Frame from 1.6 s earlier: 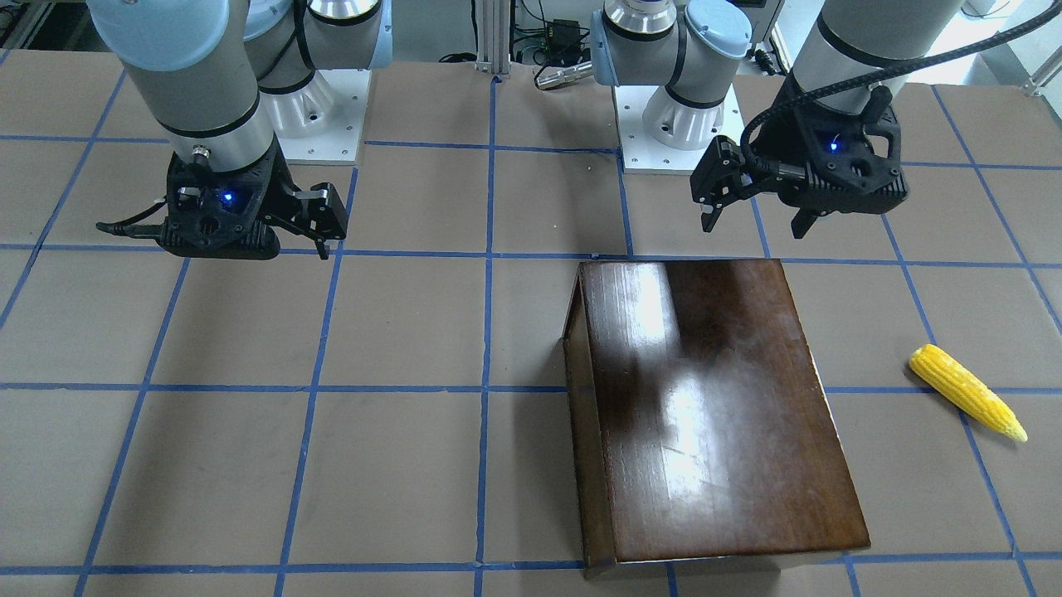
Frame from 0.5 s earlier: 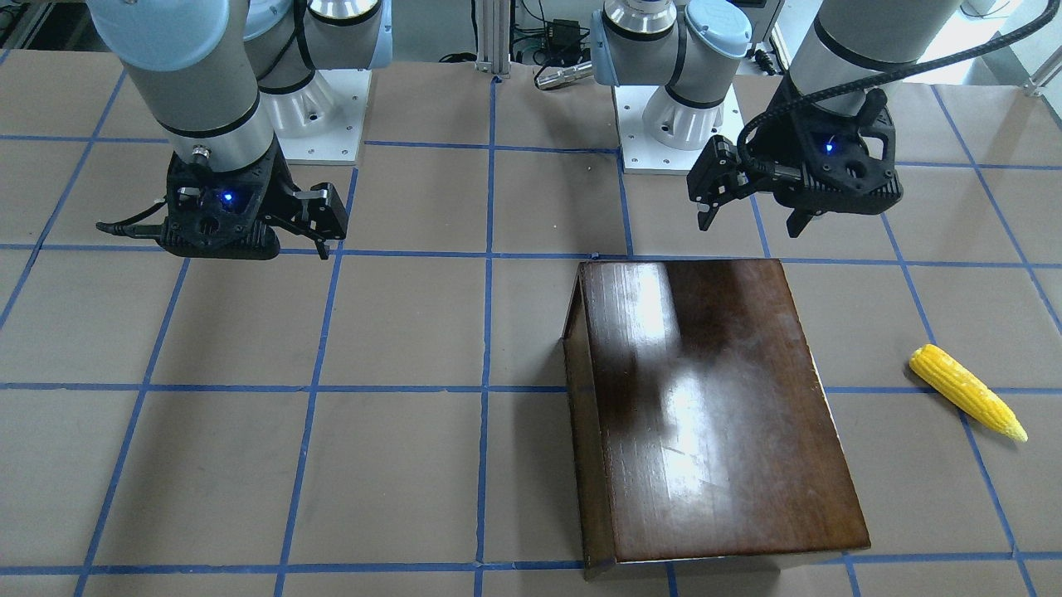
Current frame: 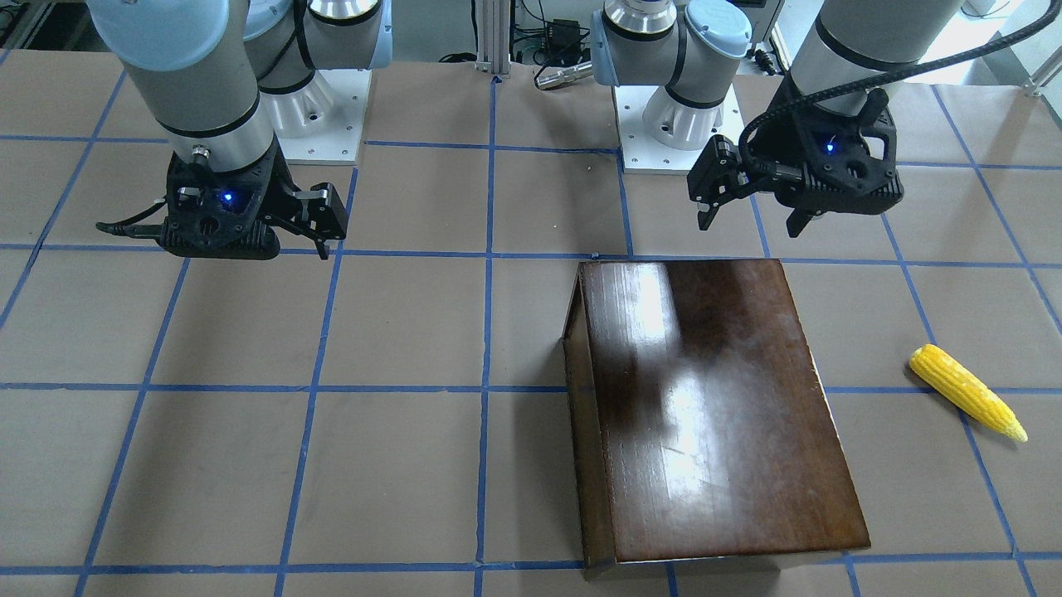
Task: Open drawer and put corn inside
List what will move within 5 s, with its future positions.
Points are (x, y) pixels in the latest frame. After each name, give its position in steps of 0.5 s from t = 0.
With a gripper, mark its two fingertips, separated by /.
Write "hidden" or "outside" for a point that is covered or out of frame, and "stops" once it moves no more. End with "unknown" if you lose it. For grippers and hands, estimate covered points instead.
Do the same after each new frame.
robot's left gripper: (784, 232)/(703, 226) (813, 247)/(734, 244) (890, 287)/(816, 284) (923, 336)/(864, 328) (906, 372)/(853, 357) (892, 395)/(843, 385) (887, 400)/(840, 392) (885, 401)/(838, 393) (884, 402)/(837, 395) (879, 404)/(833, 397) (872, 404)/(827, 397)

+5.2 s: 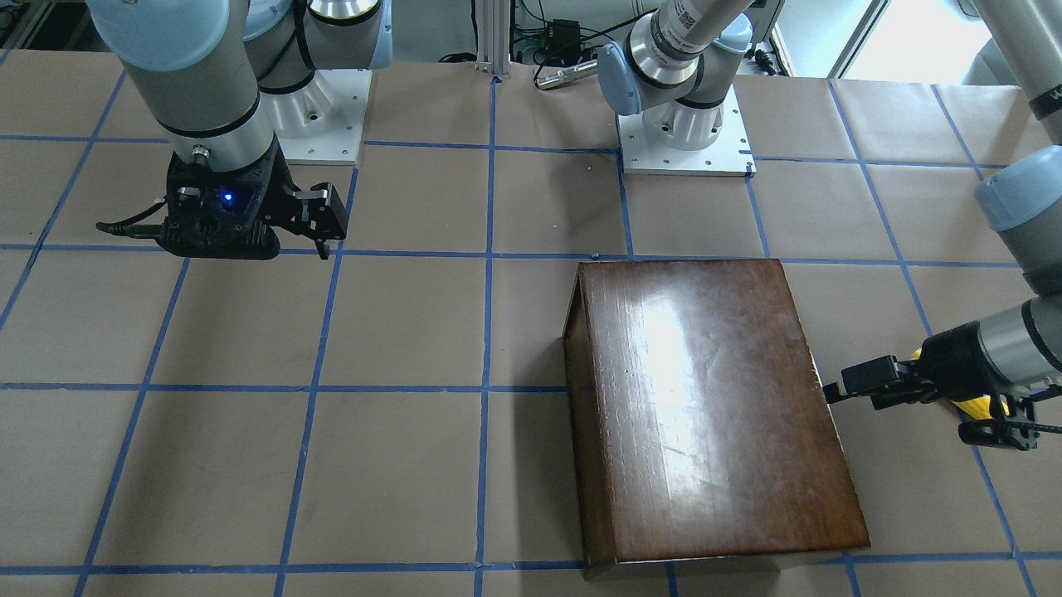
light wooden drawer with dark front: hidden hidden hidden hidden hidden hidden hidden (745, 406) (753, 406) (762, 406) (776, 405)
robot's left gripper: (868, 402)/(824, 396) (863, 402)/(820, 397) (856, 402)/(814, 396) (852, 404)/(810, 398) (851, 405)/(809, 399) (851, 403)/(808, 396) (857, 403)/(813, 396) (870, 403)/(823, 397) (879, 403)/(832, 397) (892, 403)/(842, 397) (912, 399)/(863, 395)

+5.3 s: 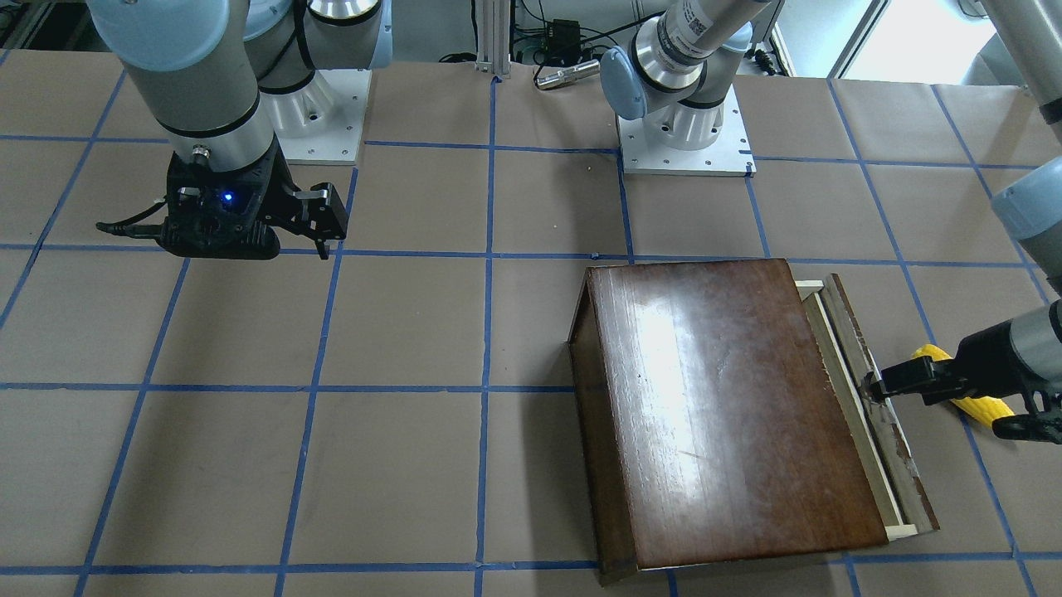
light wooden drawer with dark front: (785, 405) (796, 405) (808, 405) (819, 404) (830, 403) stops
robot's left gripper: (919, 399)/(869, 395) (924, 399)/(874, 394) (939, 395)/(890, 390) (954, 390)/(905, 385) (964, 387)/(914, 382) (983, 387)/(931, 383) (1013, 376)/(961, 379) (1011, 372)/(969, 385) (997, 375)/(956, 391) (990, 382)/(949, 400) (984, 386)/(950, 401)

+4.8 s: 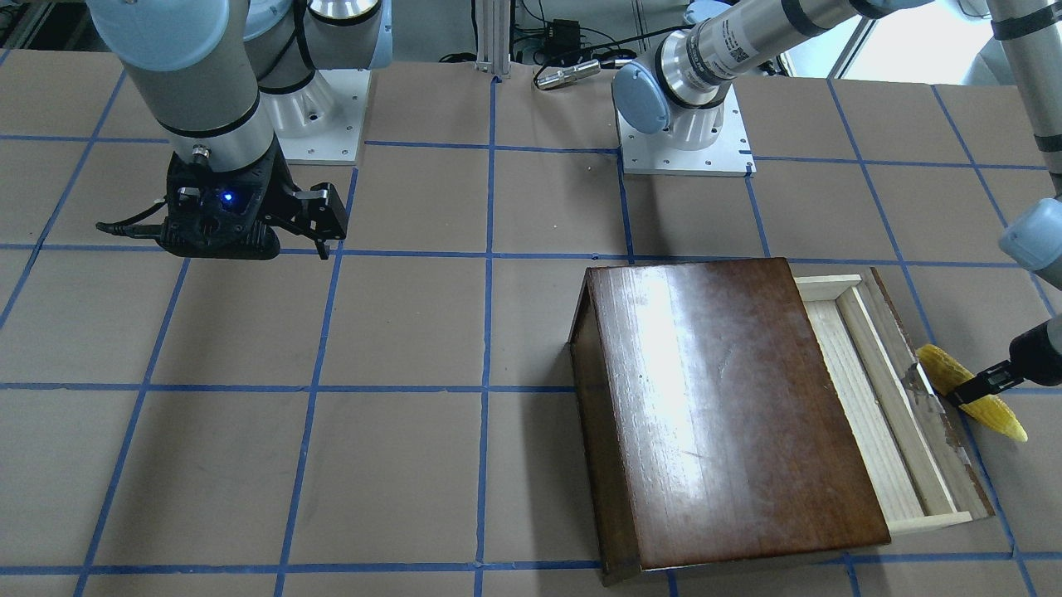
yellow corn cob: (971, 391) (970, 391) (988, 378) (1017, 358) (980, 359) (945, 369) (912, 382) (880, 396) (870, 416) stops
robot's left gripper: (988, 384)/(949, 401) (974, 391)/(955, 400) (979, 387)/(967, 392) (1017, 363)/(1003, 366) (1006, 364)/(988, 363) (919, 371)/(899, 368) (876, 383)/(859, 382) (878, 394)/(859, 393) (923, 384)/(859, 381) (933, 343)/(861, 337) (850, 291)/(769, 286)

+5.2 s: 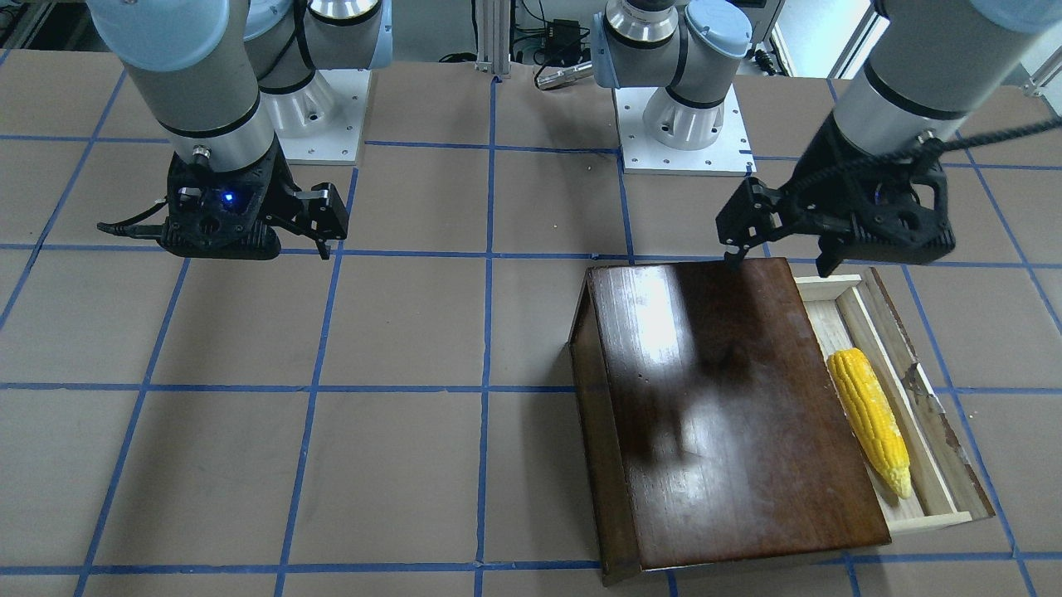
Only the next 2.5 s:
robot's left gripper: (812, 271)/(729, 265) (736, 219)/(652, 211) (746, 213)/(662, 208) (789, 220)/(702, 219) (793, 218)/(709, 217) (802, 224)/(719, 224)

